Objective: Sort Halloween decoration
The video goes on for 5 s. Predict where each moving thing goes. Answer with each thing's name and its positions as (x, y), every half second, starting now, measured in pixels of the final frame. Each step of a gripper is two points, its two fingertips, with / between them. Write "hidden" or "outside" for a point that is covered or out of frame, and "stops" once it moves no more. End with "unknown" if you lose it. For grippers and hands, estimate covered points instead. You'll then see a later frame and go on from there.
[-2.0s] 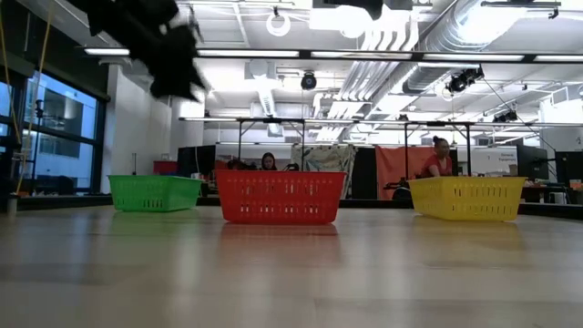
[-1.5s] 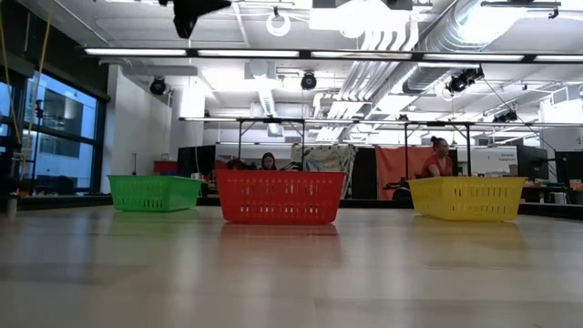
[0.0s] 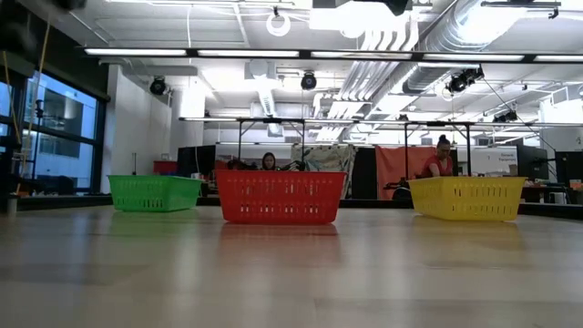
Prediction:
robot's right gripper: outside outside outside/(354, 3) outside/(354, 3) outside/(352, 8) (344, 4)/(344, 23) (343, 0)/(342, 18) (343, 1)/(342, 17) outside outside outside

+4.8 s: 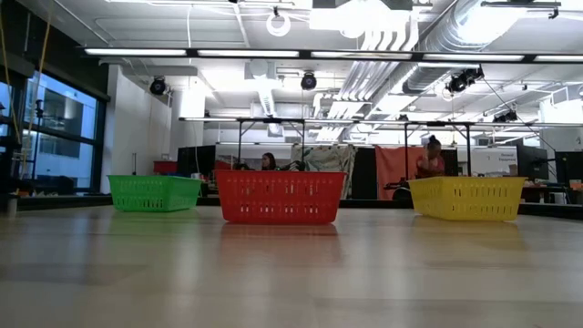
robot's left gripper: outside (255, 35)/(255, 35) (169, 156)/(170, 156) (164, 176)/(164, 176) (164, 198)/(164, 198) (166, 196)/(164, 196) (177, 168)/(171, 171) (229, 80)/(232, 70) outside outside outside

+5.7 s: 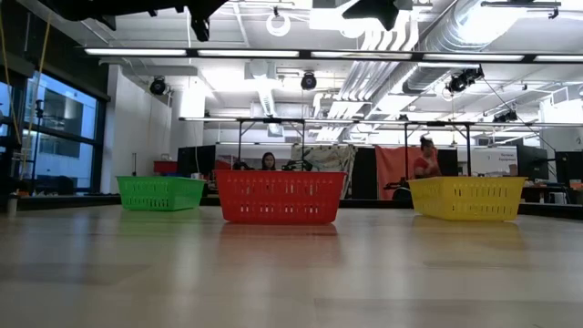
robot's left gripper: outside outside outside outside outside outside outside outside (250, 5)/(250, 5) outside outside
robot's right gripper: outside/(344, 18) outside/(344, 19) outside/(344, 19) (347, 0)/(348, 23) (349, 3)/(350, 26) (349, 3)/(350, 26) (349, 4)/(350, 26) (349, 3)/(350, 26) (337, 0)/(338, 22) outside outside

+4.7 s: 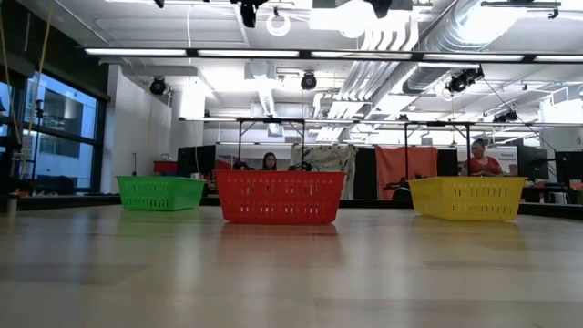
robot's left gripper: outside outside outside outside outside outside outside outside (216, 57)/(216, 57) (177, 155)/(178, 155) (165, 177)/(165, 177)
robot's right gripper: outside outside outside outside outside outside outside outside outside/(330, 9) outside/(331, 14) outside/(332, 19)

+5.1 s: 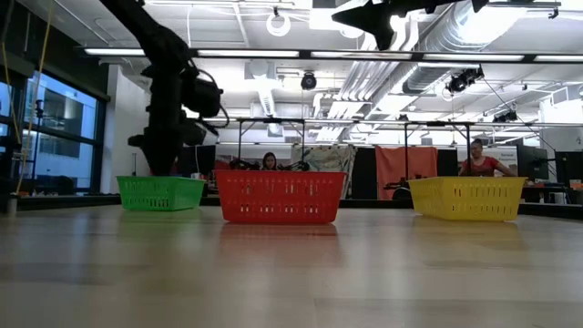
robot's left gripper: (159, 183)/(159, 184) (159, 199)/(159, 199) (157, 195)/(164, 196) (202, 145)/(212, 141) (241, 27)/(243, 10) outside outside (260, 2)/outside stops
robot's right gripper: outside/(332, 19) outside/(332, 19) outside/(332, 19) outside/(332, 19) outside/(332, 20) outside/(332, 19) outside/(332, 19) (374, 7)/(374, 47) outside outside outside

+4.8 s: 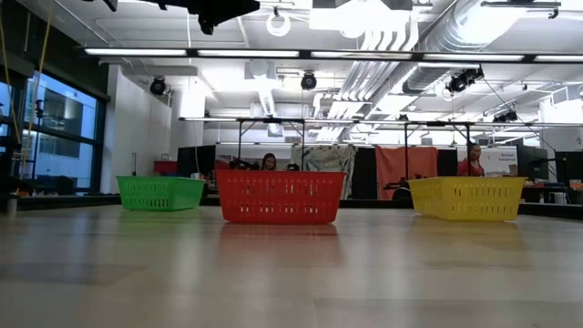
small orange decoration: hidden hidden hidden hidden (488, 51) hidden hidden hidden (273, 36) (259, 76) hidden
robot's left gripper: (260, 5)/outside (260, 5)/outside (260, 6)/outside outside outside outside outside (244, 2)/outside outside outside outside
robot's right gripper: outside outside outside outside (581, 11)/(581, 11) (324, 14)/(324, 14) outside outside (288, 18)/(288, 18) (260, 127)/(260, 127) (272, 201)/(272, 201)

